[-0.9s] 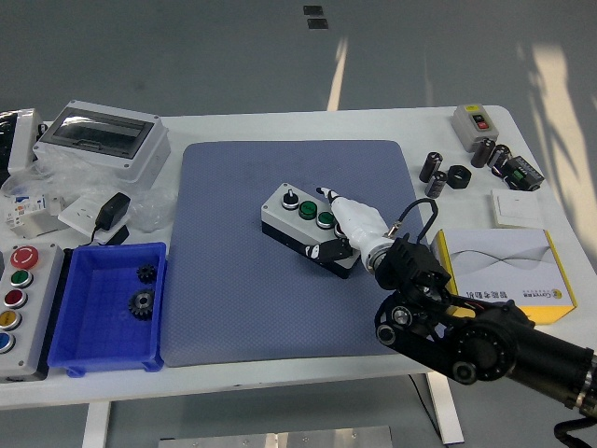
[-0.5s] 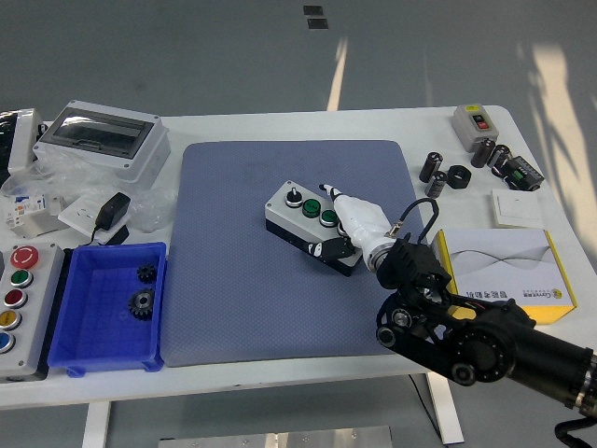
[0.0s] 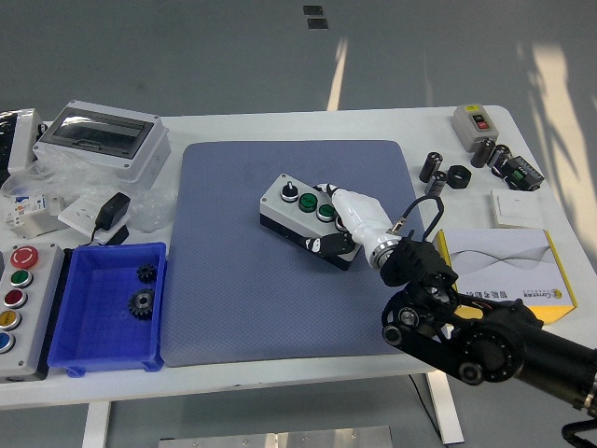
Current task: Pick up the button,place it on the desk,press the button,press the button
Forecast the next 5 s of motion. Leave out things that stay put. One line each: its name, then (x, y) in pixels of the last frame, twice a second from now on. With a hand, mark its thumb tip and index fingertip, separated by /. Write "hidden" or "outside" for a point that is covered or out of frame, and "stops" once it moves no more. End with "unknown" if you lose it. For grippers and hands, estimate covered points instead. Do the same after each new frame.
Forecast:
grey four-button control box: (311, 222) (301, 251) (300, 274) (304, 276) (307, 276) (308, 278) (310, 272) (310, 269) (310, 266) stops
white and black robot hand: (306, 244)/(313, 188) (305, 278)/(292, 217) (308, 302)/(282, 240) (312, 303)/(286, 244) (313, 302)/(289, 244) (316, 298)/(291, 245) (314, 290)/(295, 240) (315, 284)/(298, 237) (321, 259)/(303, 216) (342, 211)/(324, 169) (380, 256)/(357, 227)

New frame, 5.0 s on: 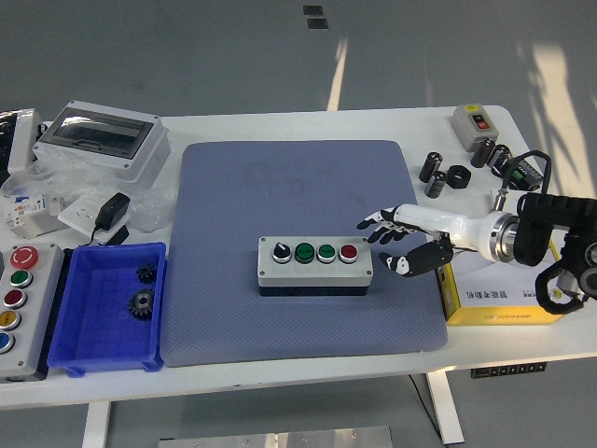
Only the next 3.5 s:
white and black robot hand: (380, 256)/(357, 227) (371, 259)/(350, 246) (369, 265)/(348, 250) (373, 241)/(354, 226) (412, 174)/(400, 154) (448, 134)/(450, 111) (470, 133)/(481, 111) (484, 142)/(495, 119)

